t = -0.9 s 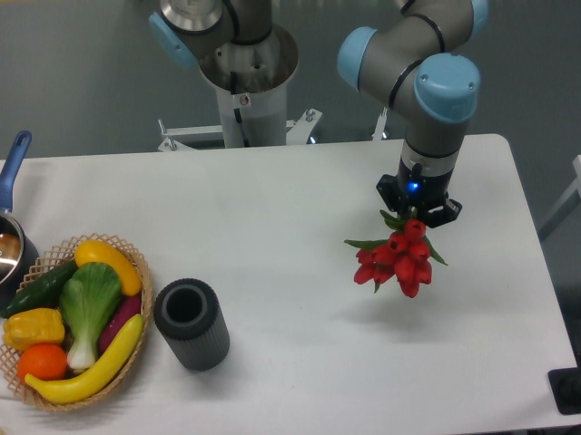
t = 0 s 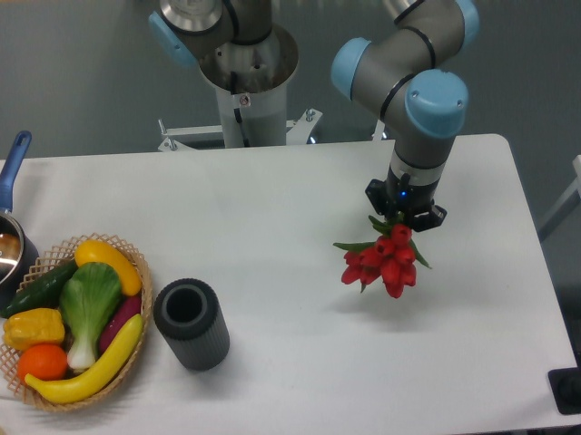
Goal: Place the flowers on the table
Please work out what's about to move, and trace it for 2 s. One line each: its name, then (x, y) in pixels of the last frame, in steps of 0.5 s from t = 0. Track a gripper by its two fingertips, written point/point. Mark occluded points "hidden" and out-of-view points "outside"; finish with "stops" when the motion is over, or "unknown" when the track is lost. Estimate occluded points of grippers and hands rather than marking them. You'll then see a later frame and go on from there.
red tulip bouquet: (385, 254) (371, 264) (362, 274) (360, 284) (360, 285)
gripper: (398, 230)/(396, 230) (380, 243)/(378, 242) (379, 254)/(369, 249) (395, 266)/(353, 242) (411, 256)/(367, 233)

